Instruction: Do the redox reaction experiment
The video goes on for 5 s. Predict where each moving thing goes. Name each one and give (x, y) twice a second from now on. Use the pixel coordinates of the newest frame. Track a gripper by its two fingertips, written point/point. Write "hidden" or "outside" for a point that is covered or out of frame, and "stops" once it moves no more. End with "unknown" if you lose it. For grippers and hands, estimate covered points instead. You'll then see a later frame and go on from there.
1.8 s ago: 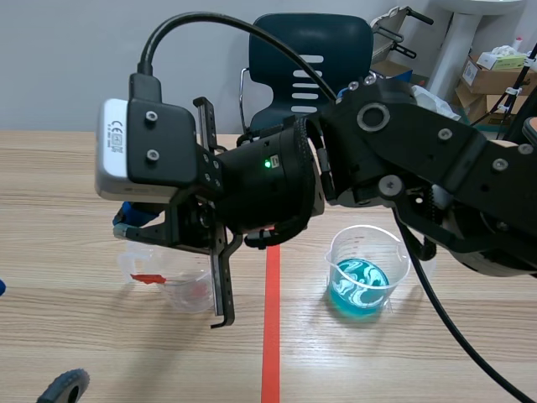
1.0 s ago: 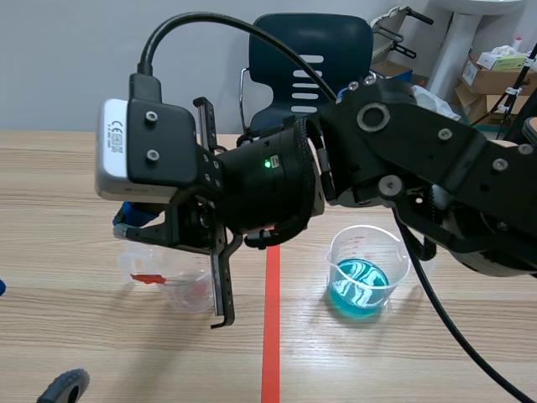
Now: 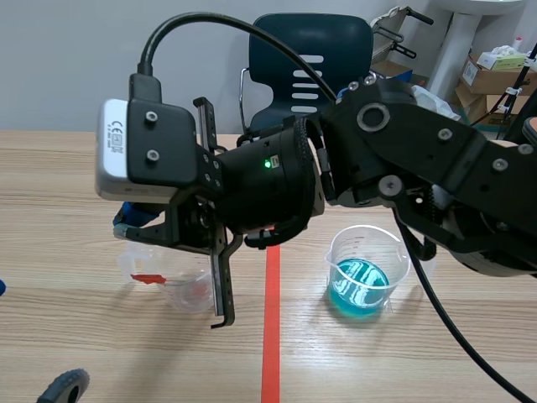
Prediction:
robot's right gripper: (123, 223)/(123, 222) (145, 228)/(145, 227) (143, 216)/(144, 207) (144, 240)/(140, 174) (214, 285)/(206, 181) (188, 285)/(182, 175) (172, 322)/(164, 217) (149, 319)/(147, 222) (144, 344)/(139, 254) (142, 327)/(139, 269) (141, 305)/(140, 288)

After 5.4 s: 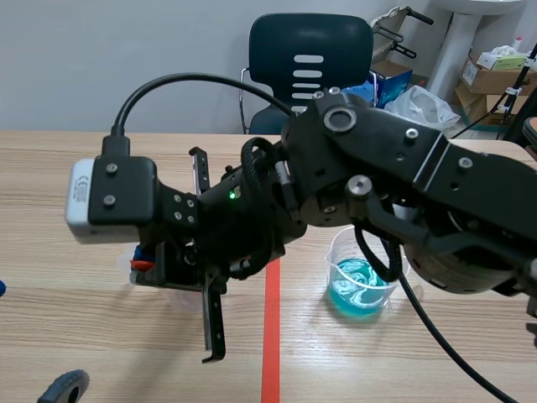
metal plate with red tape tab: (169, 275) (167, 245) (166, 218) (178, 213) (186, 164) (191, 153) (196, 154) (201, 154) stops
robot's right gripper: (140, 271)/(140, 268) (149, 221)/(149, 220) (149, 179)/(150, 178) (170, 167)/(170, 166) (179, 86)/(180, 86) (193, 52)/(194, 52) (194, 86)/(195, 86) (195, 82)/(196, 82) stops

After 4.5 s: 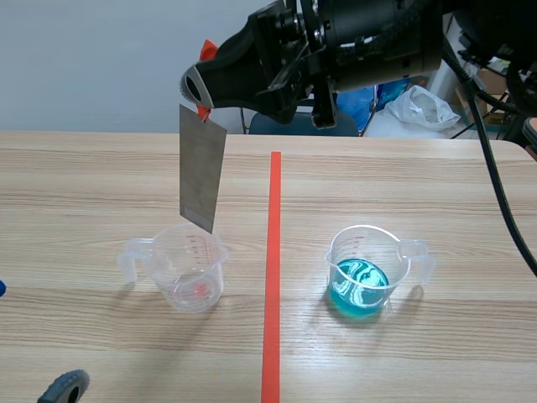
metal plate with red tape tab: (201, 154) (201, 153) (200, 152) (200, 152) (225, 145) (276, 134) (365, 122) (411, 122) (437, 136) (424, 151) (416, 160)
robot's right gripper: (195, 82)/(196, 82) (194, 82)/(195, 81) (194, 80)/(195, 80) (193, 81)/(194, 80) (193, 81)/(194, 81) (287, 67)/(287, 67) (387, 44)/(387, 44) (433, 37)/(433, 37) (459, 59)/(459, 59) (458, 63)/(458, 63) (439, 88)/(438, 88)

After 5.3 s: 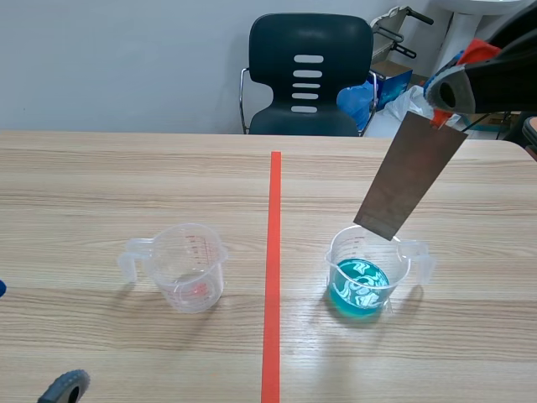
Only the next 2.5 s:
metal plate with red tape tab: (415, 160) (418, 161) (419, 163) (423, 162) stops

